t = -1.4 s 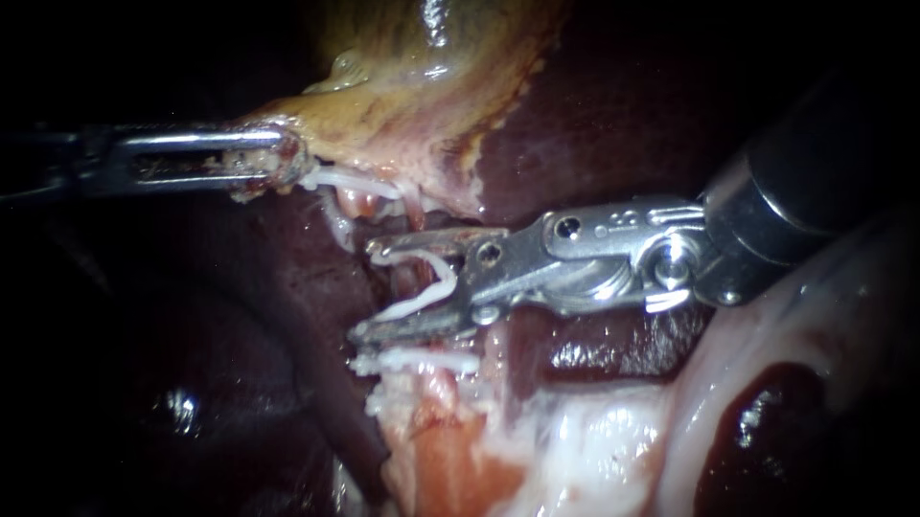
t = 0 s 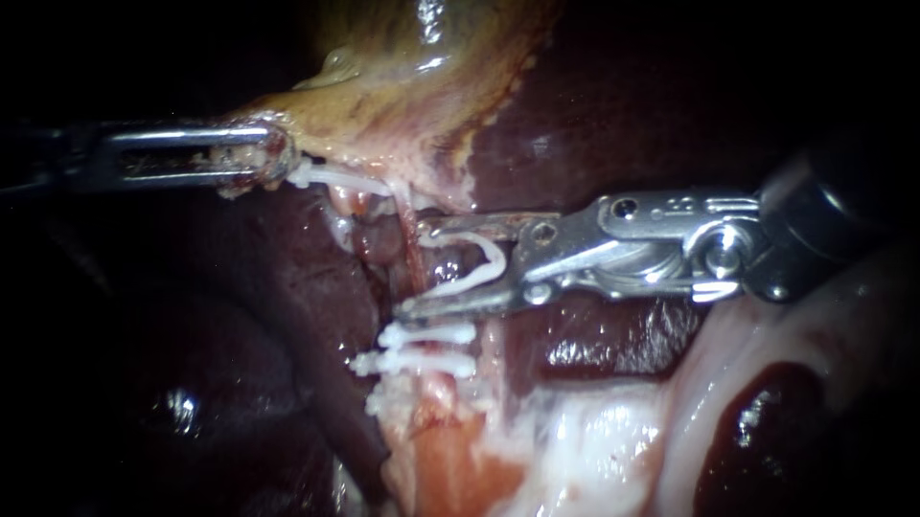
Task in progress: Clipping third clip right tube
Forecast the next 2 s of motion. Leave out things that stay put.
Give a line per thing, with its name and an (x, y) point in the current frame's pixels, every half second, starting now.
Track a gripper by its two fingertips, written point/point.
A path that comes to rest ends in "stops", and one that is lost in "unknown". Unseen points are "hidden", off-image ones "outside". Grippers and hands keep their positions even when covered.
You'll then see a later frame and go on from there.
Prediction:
white surgical clip: (459, 269) (422, 265) (387, 257) (375, 248) (367, 254)
right gripper: (420, 230)/(392, 312) (378, 230)/(353, 307) (338, 224)/(312, 300) (319, 217)/(299, 292) (300, 251)/(299, 269)

